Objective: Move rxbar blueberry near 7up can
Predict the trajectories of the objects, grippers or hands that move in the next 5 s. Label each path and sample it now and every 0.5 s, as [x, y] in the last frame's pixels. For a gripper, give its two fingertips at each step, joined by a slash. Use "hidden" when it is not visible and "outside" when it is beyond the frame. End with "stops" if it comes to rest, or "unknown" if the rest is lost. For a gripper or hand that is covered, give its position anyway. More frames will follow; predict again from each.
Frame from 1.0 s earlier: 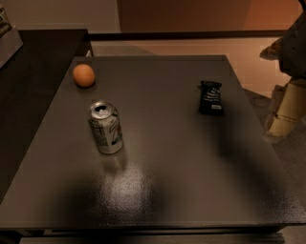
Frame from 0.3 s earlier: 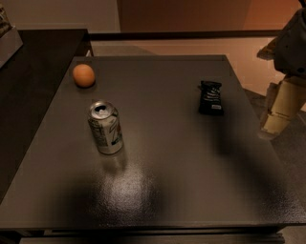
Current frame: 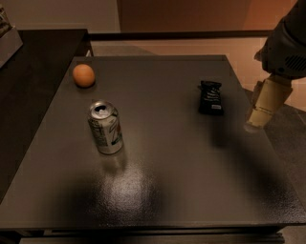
dark blueberry rxbar: [211, 98] [211, 98] [211, 98] [211, 98] [211, 98] [211, 98] [211, 97] [211, 96] [210, 94] [206, 96] [194, 103]
robot gripper: [251, 129]/[256, 57] [232, 120]/[253, 66] [222, 112]/[247, 72] [213, 107]/[240, 77] [205, 107]/[233, 84] [197, 110]/[225, 92] [196, 108]/[222, 93] [197, 105]/[219, 93] [203, 101]/[214, 94] [199, 103]/[210, 96] [187, 110]/[197, 102]

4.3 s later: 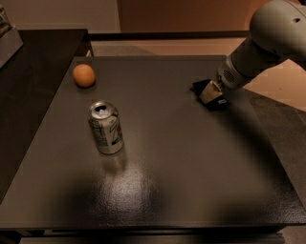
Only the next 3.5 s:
dark blueberry rxbar: [210, 94] [198, 100] [186, 107] [173, 116] [160, 126] [153, 130] [149, 135] [150, 138]
robot gripper: [203, 101]/[214, 94] [191, 107]/[201, 100] [180, 114]/[189, 105] [167, 123]/[176, 113] [154, 134]/[164, 123] [147, 138]/[157, 127] [144, 143]/[153, 132] [141, 153]/[157, 127]

